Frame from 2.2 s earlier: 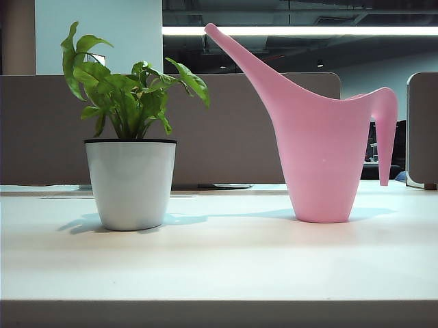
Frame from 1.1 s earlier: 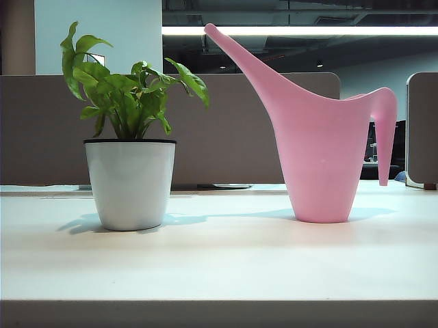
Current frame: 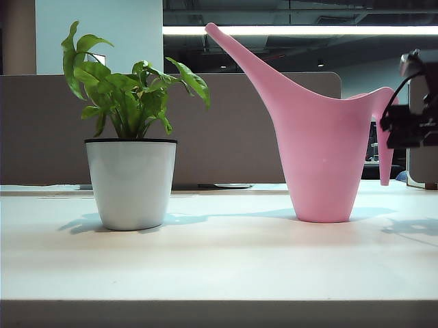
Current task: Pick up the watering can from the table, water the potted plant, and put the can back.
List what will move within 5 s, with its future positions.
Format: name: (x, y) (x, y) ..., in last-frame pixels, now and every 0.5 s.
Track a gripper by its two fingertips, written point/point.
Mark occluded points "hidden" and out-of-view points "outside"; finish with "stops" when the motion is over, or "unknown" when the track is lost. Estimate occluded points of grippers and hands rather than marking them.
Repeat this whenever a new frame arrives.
pink watering can: (319, 137) (319, 137) (318, 136) (317, 135) (320, 135) (323, 135) (325, 134) (331, 127) (328, 102) (319, 112) (310, 109)
robot's right gripper: (391, 143)/(427, 139) (382, 159)/(416, 157) (373, 145)/(403, 146) (366, 138)/(399, 139) (375, 139)/(389, 139) (377, 140)/(389, 141) (379, 139)/(391, 141) (383, 134)/(394, 137) (379, 93)/(390, 94) (378, 92)/(391, 90) (376, 80)/(388, 75)

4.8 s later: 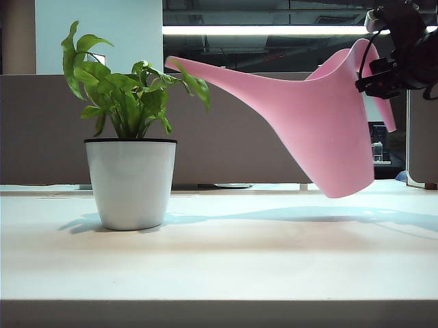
pink watering can: (314, 115) (304, 101) (304, 94) (307, 91) (306, 84) (305, 78) (304, 72) (299, 69) (299, 69) (311, 68) (329, 96)
robot's right gripper: (372, 85)/(384, 81) (359, 62)/(371, 57) (349, 47)/(360, 38) (350, 40)/(360, 30) (345, 31)/(356, 20) (345, 19)/(355, 8) (345, 14)/(355, 3) (344, 10)/outside (347, 28)/(359, 20) (375, 52)/(389, 50) (391, 96)/(405, 97)

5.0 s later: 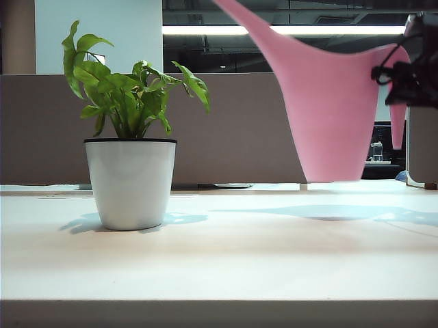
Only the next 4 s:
pink watering can: (328, 95) (331, 130) (321, 137) (327, 137) stops
robot's right gripper: (391, 94)/(405, 96) (392, 129)/(406, 131) (383, 125)/(403, 129) (383, 123)/(409, 127) (401, 112)/(432, 115) outside outside outside outside

